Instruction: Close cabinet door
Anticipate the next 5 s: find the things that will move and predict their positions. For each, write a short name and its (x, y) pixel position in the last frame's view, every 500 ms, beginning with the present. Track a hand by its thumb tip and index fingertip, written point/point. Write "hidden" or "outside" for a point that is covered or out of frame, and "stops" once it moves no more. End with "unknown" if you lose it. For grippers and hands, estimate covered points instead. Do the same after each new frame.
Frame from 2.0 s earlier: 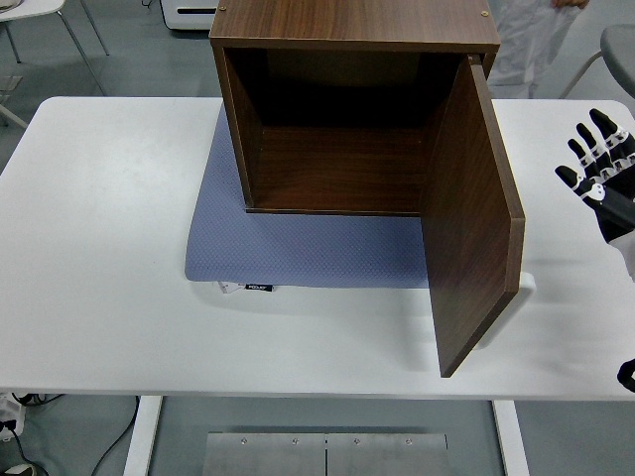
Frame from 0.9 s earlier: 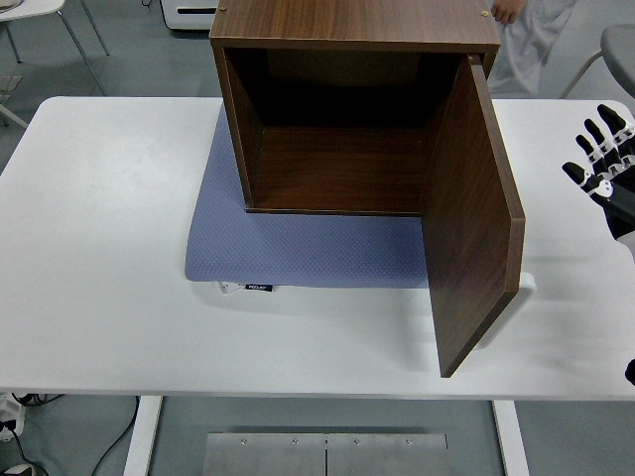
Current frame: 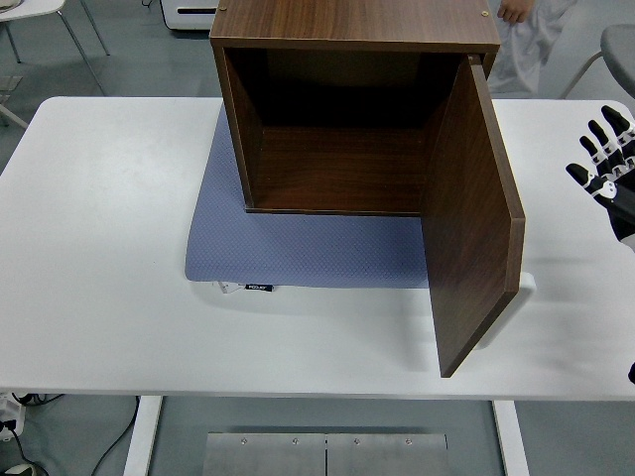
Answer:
brown wooden cabinet door with white handle: (470, 213) (470, 213) (470, 213) (470, 213) (470, 213) (470, 213) (470, 213) (470, 213) (436, 207) (406, 196) (391, 188)
black and white robot hand: (568, 167)/(581, 138) (576, 167)/(587, 132) (558, 235)/(557, 187) (569, 281)/(554, 226) (575, 347)/(545, 288) (564, 376)/(529, 313) (531, 378)/(514, 316) (504, 365)/(502, 304) (474, 358)/(445, 277) (443, 347)/(399, 258) (419, 338)/(369, 246)
human hand on the right: outside outside outside (555, 9)/(568, 23) (611, 1)/(622, 7) (589, 2)/(597, 8) (556, 3)/(564, 8) outside outside (526, 2)/(547, 9) outside

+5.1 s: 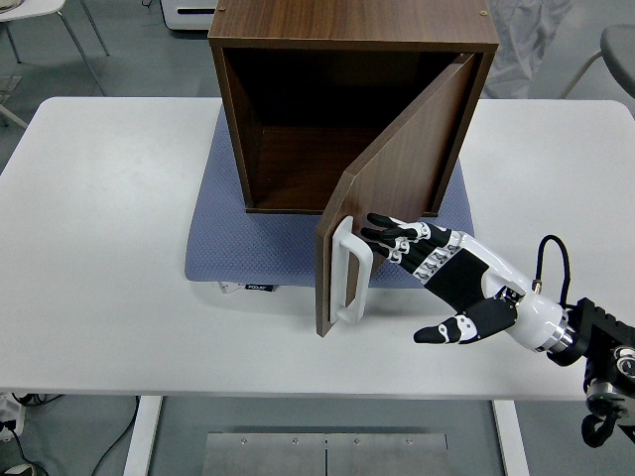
brown wooden cabinet door with white handle: (389, 186) (379, 176) (372, 168) (367, 161) (361, 153) (356, 144) (354, 139) (353, 134) (353, 130) stops
black and white robot hand: (415, 336)/(365, 244) (382, 332)/(334, 240) (355, 326)/(315, 237) (341, 298)/(315, 217) (326, 269)/(308, 195) (311, 250)/(304, 179) (292, 240)/(289, 171) (287, 221)/(289, 159) (289, 205)/(295, 148) (296, 181)/(300, 138) (314, 175)/(314, 136)
human hand on the left: outside outside outside (535, 15)/(530, 23) (536, 43)/(529, 55) outside outside outside (558, 25)/(554, 35) (562, 27)/(558, 37) (570, 32)/(566, 42)
human hand on the right: outside outside (599, 50)/(607, 62) (626, 77)/(630, 87) (628, 102)/(633, 112) outside outside (570, 68)/(573, 94) (584, 84)/(585, 99) (591, 93)/(595, 102) (601, 96)/(606, 104)

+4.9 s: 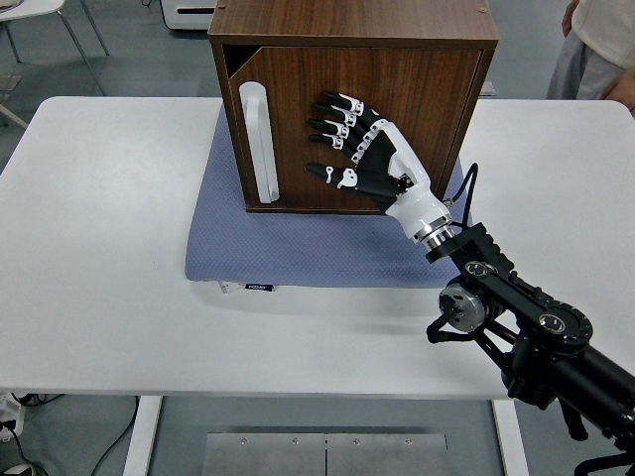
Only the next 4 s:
black and white robot hand: (307, 168)/(310, 137) (335, 196)/(330, 133) (404, 221)/(396, 160) (473, 232)/(471, 178) (513, 203)/(518, 161) (532, 180)/(547, 150) (527, 177)/(545, 153) (516, 180)/(531, 158) (515, 178)/(530, 156)
human hand on the left: (570, 28)/(566, 38) (572, 43)/(568, 52) (585, 41)/(579, 47) (597, 25)/(593, 34) (588, 21)/(584, 30) (591, 20)/(587, 30) (589, 19)/(585, 29) (595, 30)/(589, 37) (618, 54)/(612, 62)

